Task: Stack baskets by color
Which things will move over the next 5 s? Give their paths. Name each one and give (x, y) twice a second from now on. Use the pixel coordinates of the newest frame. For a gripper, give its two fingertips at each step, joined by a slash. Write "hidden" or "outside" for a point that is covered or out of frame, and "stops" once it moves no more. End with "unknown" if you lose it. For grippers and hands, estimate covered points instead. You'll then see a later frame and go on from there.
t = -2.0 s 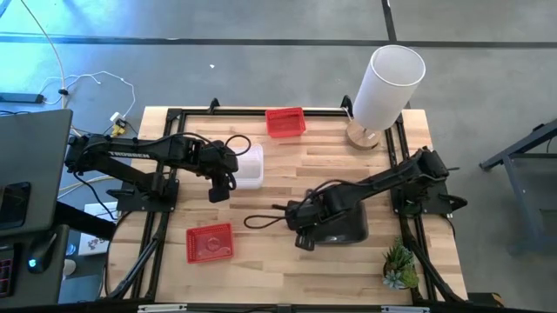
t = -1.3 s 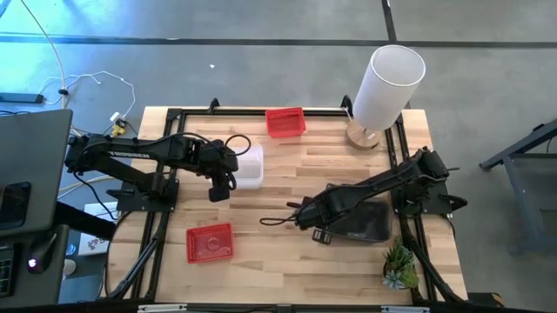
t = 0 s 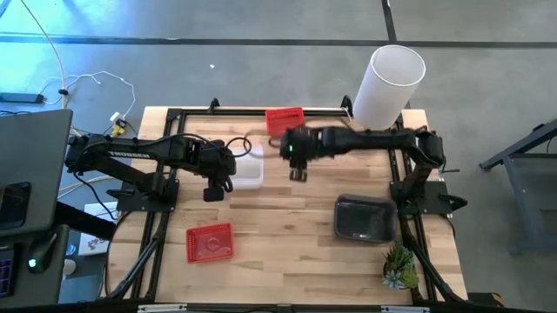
red plastic basket: (285, 123) (285, 123) (285, 123) (285, 125) (285, 130) (284, 135) (282, 154) (280, 182) (272, 189) (263, 192) (263, 191)
robot's left gripper: (228, 172)/(228, 179) (228, 172)/(228, 179) (228, 172)/(228, 180) (222, 173)/(223, 180) (217, 176)/(218, 183) (217, 176)/(218, 183) (223, 175)/(224, 182) (241, 168)/(244, 175) (248, 172)/(251, 177) (245, 177)/(248, 182) (246, 179)/(248, 185)
robot's right gripper: (289, 162)/(291, 154) (284, 136)/(285, 129) (288, 135)/(288, 128) (291, 138)/(292, 132) (293, 138)/(293, 138) (292, 147)/(292, 147) (291, 172)/(291, 172) (292, 194)/(292, 194) (286, 201)/(286, 201) (280, 201)/(280, 201) (281, 203)/(281, 203)

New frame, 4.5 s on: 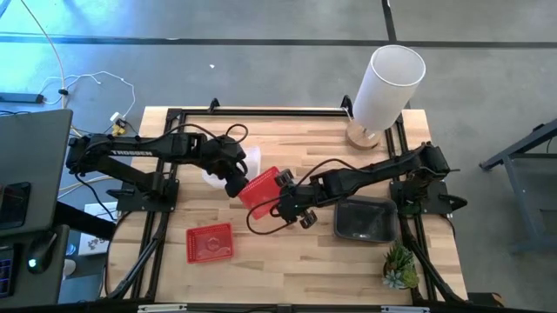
red plastic basket: (263, 192) (263, 191) (263, 190) (262, 190) (255, 191) (237, 210) (219, 232) (209, 243) stops
robot's left gripper: (245, 177)/(248, 182) (246, 179)/(248, 185) (246, 180)/(249, 185) (246, 181)/(247, 182) (242, 179)/(242, 179) (223, 195)/(223, 195) (207, 219)/(207, 219) (195, 226)/(195, 226) (194, 227)/(194, 227) (196, 230)/(196, 230) (197, 230)/(197, 234)
robot's right gripper: (280, 201)/(280, 201) (281, 203)/(281, 203) (276, 200)/(276, 200) (276, 202)/(276, 202) (278, 199)/(276, 194) (277, 200)/(275, 190) stops

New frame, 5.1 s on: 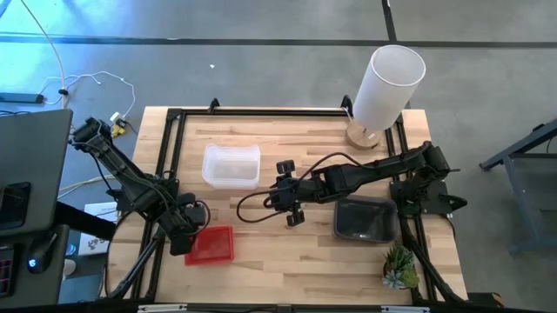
red plastic basket: (210, 245) (210, 245) (210, 245) (214, 239) (218, 233) (220, 228) (222, 224) stops
red plastic basket: (210, 244) (210, 244) (210, 244) (214, 239) (218, 233) (220, 228) (222, 224) stops
robot's left gripper: (198, 229)/(198, 234) (198, 240)/(197, 246) (198, 266)/(196, 271) (197, 273)/(197, 278) (206, 258)/(206, 264) (225, 252)/(224, 257) (228, 247)/(228, 252) (228, 247)/(227, 252) (234, 221)/(232, 226) (233, 206)/(232, 211) (234, 202)/(234, 208)
robot's right gripper: (273, 199)/(271, 189) (273, 199)/(271, 189) (273, 199)/(271, 189) (273, 199)/(271, 189) (273, 199)/(272, 189) (275, 199)/(273, 189) (276, 199)/(275, 189) (298, 197)/(298, 187) (315, 184)/(317, 174) (342, 197)/(346, 188) (347, 240)/(351, 232)

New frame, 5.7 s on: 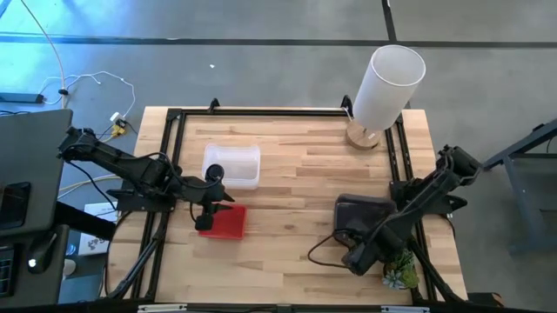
black plastic basket: (366, 218) (364, 206) (361, 192) (361, 184) (361, 179) (361, 175) stops
robot's left gripper: (234, 202)/(234, 208) (234, 202)/(234, 208) (233, 202)/(232, 207) (233, 202)/(232, 207) (233, 189)/(233, 194) (234, 187)/(233, 192) (230, 189)/(229, 194) (229, 184)/(228, 189) (226, 189)/(225, 193) stops
robot's right gripper: (357, 255)/(364, 248) (353, 235)/(361, 230) (353, 218)/(362, 214) (352, 200)/(360, 195) (360, 199)/(368, 194) (369, 193)/(376, 188) (363, 194)/(370, 188) (337, 173)/(343, 166) (335, 166)/(340, 158) (331, 169)/(334, 161) (338, 173)/(340, 166)

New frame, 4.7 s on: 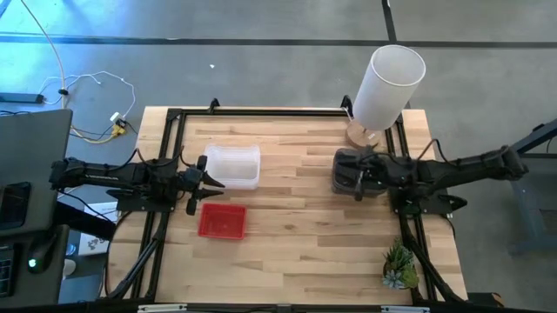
robot's left gripper: (225, 188)/(224, 193) (225, 187)/(224, 192) (225, 182)/(224, 187) (220, 176)/(220, 181) (215, 177)/(215, 183) (214, 167)/(215, 172) (213, 161)/(214, 165) stops

